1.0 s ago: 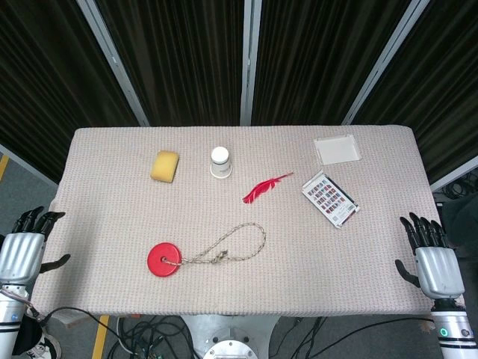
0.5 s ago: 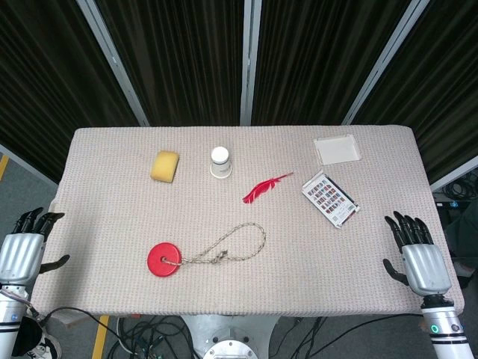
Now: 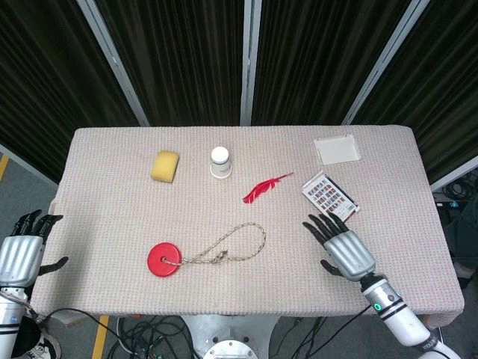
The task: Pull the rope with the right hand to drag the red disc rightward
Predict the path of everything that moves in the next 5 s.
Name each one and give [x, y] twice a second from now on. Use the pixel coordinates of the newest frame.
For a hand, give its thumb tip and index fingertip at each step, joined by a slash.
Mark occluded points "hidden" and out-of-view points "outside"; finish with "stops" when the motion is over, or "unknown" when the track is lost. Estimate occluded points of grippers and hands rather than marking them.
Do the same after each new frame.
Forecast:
red disc: [164, 260] [164, 260] [164, 260] [164, 260] [164, 260] [164, 260] [164, 260] [164, 260] [187, 256] [245, 246] [312, 240]
knotted rope loop: [223, 248] [223, 248] [223, 248] [223, 248] [222, 249] [222, 250] [222, 250] [220, 249] [243, 246] [304, 240] [376, 235]
left robot hand: [67, 258]/[62, 217] [63, 260]/[58, 219] [60, 262]/[53, 220] [57, 263]/[50, 221] [57, 263]/[50, 222] [56, 264]/[49, 223] [56, 265]/[49, 224] [57, 266]/[50, 224] [59, 265]/[53, 224] [63, 265]/[58, 224] [68, 264]/[64, 223]
right robot hand: [322, 262]/[303, 223] [257, 268]/[231, 238] [238, 271]/[212, 244] [235, 274]/[209, 248] [233, 273]/[208, 249] [234, 272]/[209, 247] [235, 268]/[215, 248] [241, 256]/[238, 252] [280, 245]/[277, 240] [345, 236]/[343, 230] outside

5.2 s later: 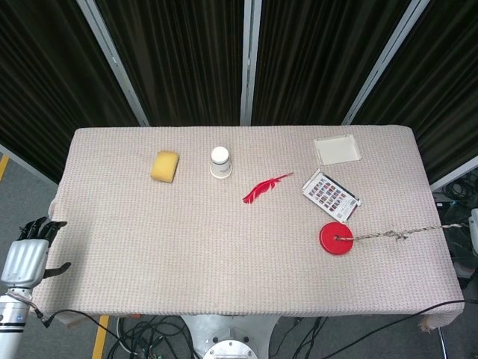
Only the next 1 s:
red disc: [336, 238] [350, 239] [351, 239]
knotted rope loop: [401, 233] [417, 231] [376, 227]
robot's right hand: [465, 229] outside [391, 211]

